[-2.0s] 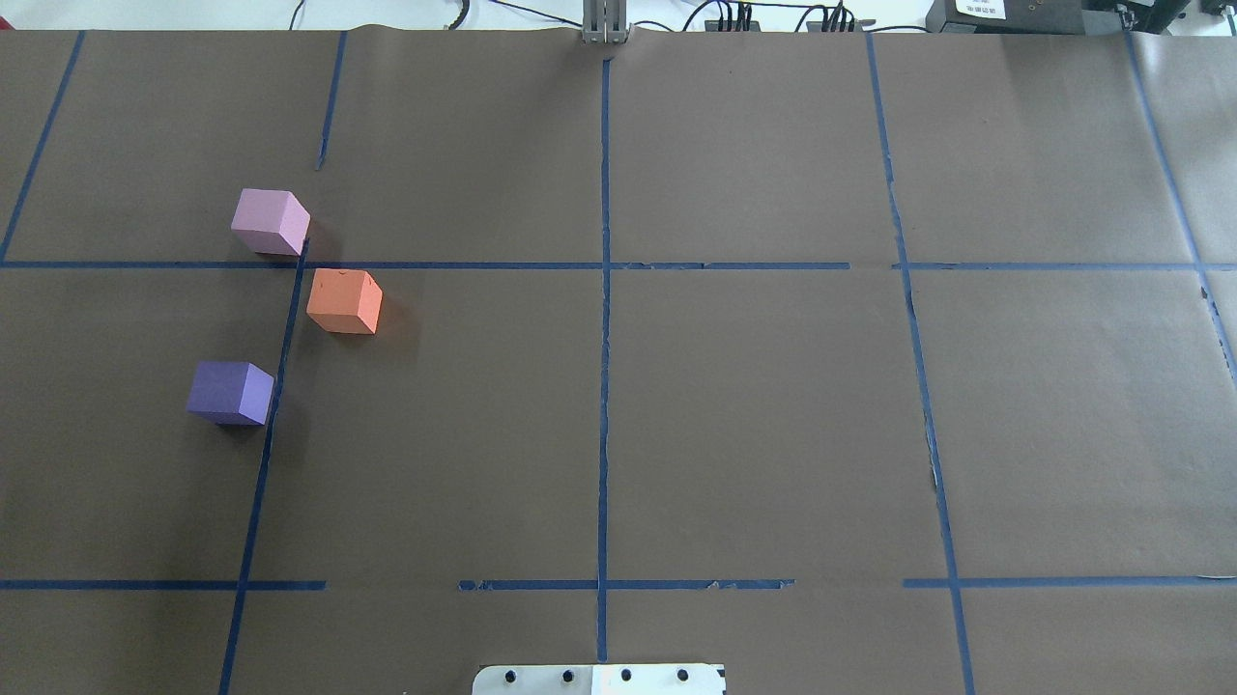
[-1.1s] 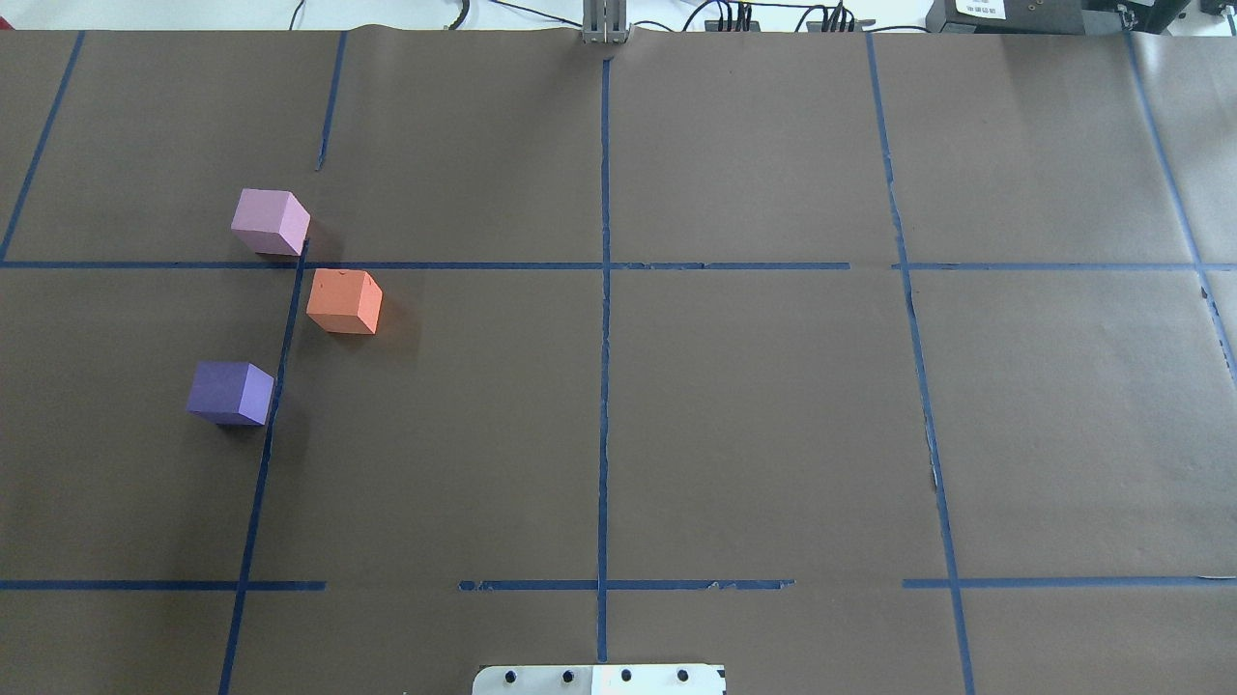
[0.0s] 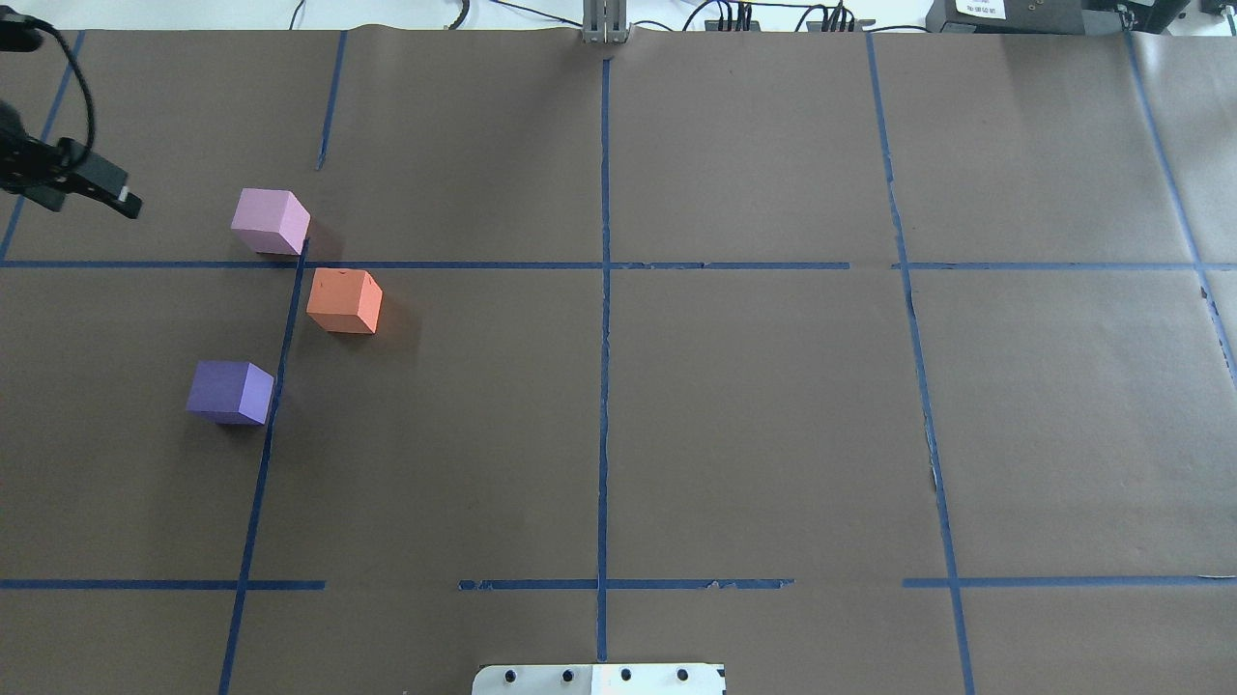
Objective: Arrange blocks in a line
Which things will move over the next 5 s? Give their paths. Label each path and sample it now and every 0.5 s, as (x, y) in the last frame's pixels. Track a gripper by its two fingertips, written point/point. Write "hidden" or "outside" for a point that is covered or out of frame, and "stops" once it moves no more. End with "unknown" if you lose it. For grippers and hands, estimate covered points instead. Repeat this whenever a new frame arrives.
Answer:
orange block: (344, 301) (344, 301) (344, 301) (344, 301) (344, 301) (344, 301) (344, 299) (333, 295) (278, 283) (223, 271) (206, 273)
robot's left gripper: (76, 205)/(148, 214) (241, 258)/(307, 268) (298, 278)/(363, 287) (293, 282)/(361, 286) (298, 290)/(366, 293) (307, 297)/(373, 299) (318, 305)/(368, 307) (316, 291)/(358, 291) (225, 250)/(271, 250) (149, 262)/(197, 265) (184, 273)/(229, 277)

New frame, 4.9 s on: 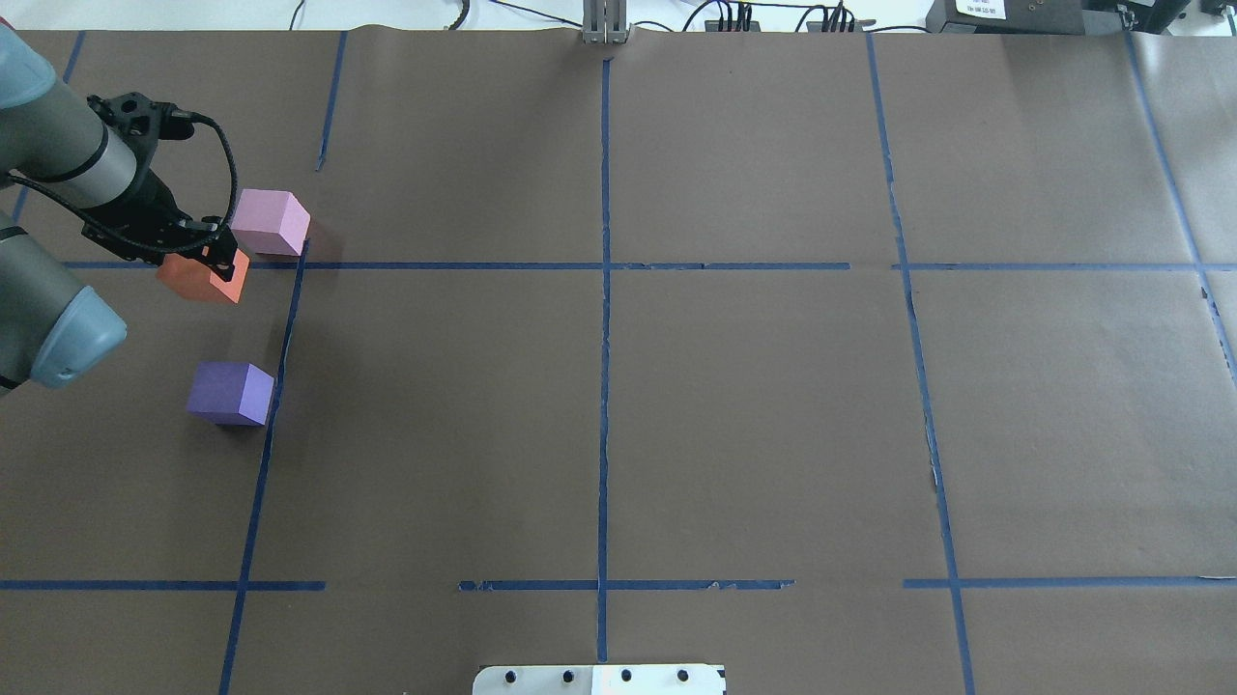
orange block: (203, 270) (217, 280) (228, 283) (232, 293) (243, 299) (247, 304) stops
robot's left gripper: (178, 269)/(224, 273) (194, 280)/(238, 284) (206, 282)/(249, 286) (211, 293)/(253, 297) (222, 301)/(263, 304) (226, 306)/(268, 310) (225, 307)/(267, 311) (210, 303)/(275, 308) (210, 302)/(277, 307) (213, 299)/(281, 301) (212, 292)/(281, 294)

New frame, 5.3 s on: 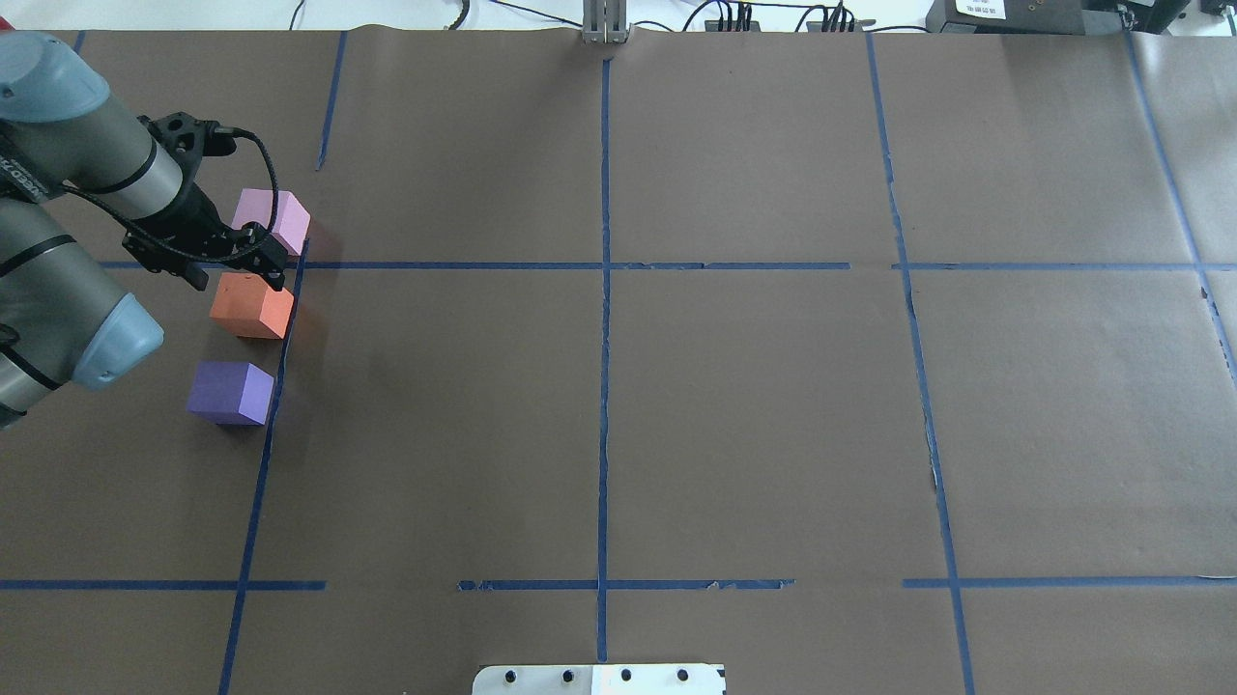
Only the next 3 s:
robot's left gripper: (206, 283)/(276, 285) (125, 239)/(201, 240) outside/(8, 214) outside outside outside outside

